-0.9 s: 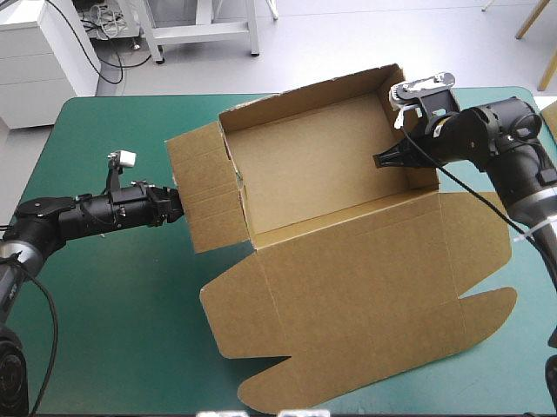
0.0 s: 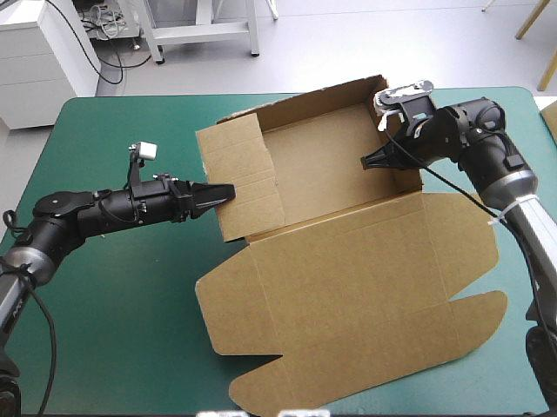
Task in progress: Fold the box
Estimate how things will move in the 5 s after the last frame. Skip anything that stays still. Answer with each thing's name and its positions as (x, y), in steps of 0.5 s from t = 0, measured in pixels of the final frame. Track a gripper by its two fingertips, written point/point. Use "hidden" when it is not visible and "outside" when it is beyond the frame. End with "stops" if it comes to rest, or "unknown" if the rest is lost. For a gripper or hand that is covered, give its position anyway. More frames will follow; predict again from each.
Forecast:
brown cardboard box: (342, 249) (328, 251) (313, 252) (300, 258) (291, 279) (286, 286) (285, 284) (290, 273) (295, 264) stops
left gripper: (233, 188)/(234, 195) (219, 188)/(217, 191) (204, 188)/(200, 188) (195, 192)/(189, 190) (203, 213)/(196, 211) (209, 211)/(201, 209) (210, 210)/(202, 209) (214, 204)/(202, 199) (214, 200)/(198, 190) (190, 209)/(177, 191) (166, 218)/(155, 192)
right gripper: (386, 159)/(393, 156) (371, 162)/(378, 159) (357, 165)/(364, 162) (344, 171)/(350, 169) (334, 192)/(341, 191) (340, 202)/(347, 200) (341, 203)/(348, 202) (339, 193)/(349, 189) (337, 182)/(349, 177) (333, 168)/(351, 163) (329, 153)/(353, 150)

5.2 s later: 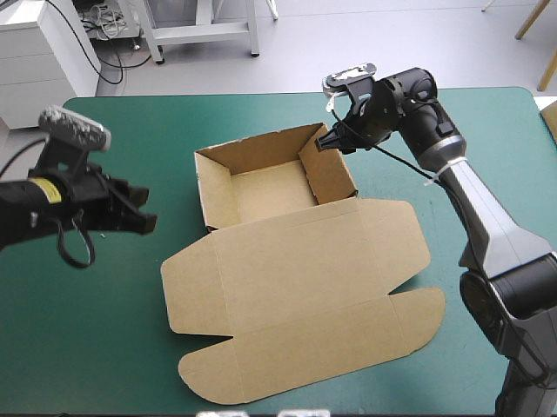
brown cardboard box: (295, 264) (296, 264) (315, 256) (416, 237) (498, 223) (497, 228) stops
left gripper: (154, 222)/(144, 193) (146, 354)/(137, 313) (141, 387)/(128, 327) (142, 384)/(129, 324) stops
right gripper: (327, 147)/(354, 143) (331, 175)/(354, 169) (346, 170)/(354, 168) outside outside outside outside outside (436, 206)/(471, 179) (435, 265)/(470, 237) (435, 325)/(469, 296)

